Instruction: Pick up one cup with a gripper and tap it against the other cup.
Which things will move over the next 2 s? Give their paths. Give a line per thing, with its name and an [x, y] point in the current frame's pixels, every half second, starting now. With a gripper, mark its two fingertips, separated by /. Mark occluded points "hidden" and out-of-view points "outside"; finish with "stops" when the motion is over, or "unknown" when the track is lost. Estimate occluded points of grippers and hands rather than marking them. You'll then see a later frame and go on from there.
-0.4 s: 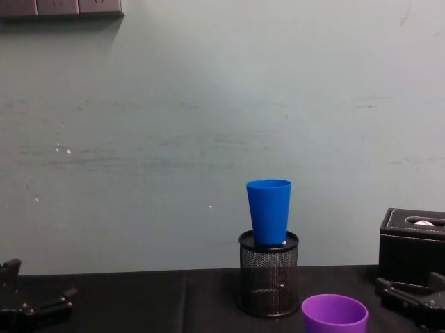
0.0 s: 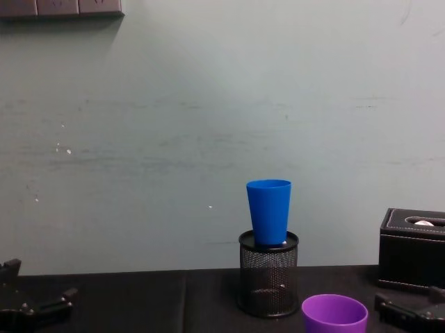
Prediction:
robot's right gripper: [377, 300]/[429, 292] [373, 308]/[425, 300] stops

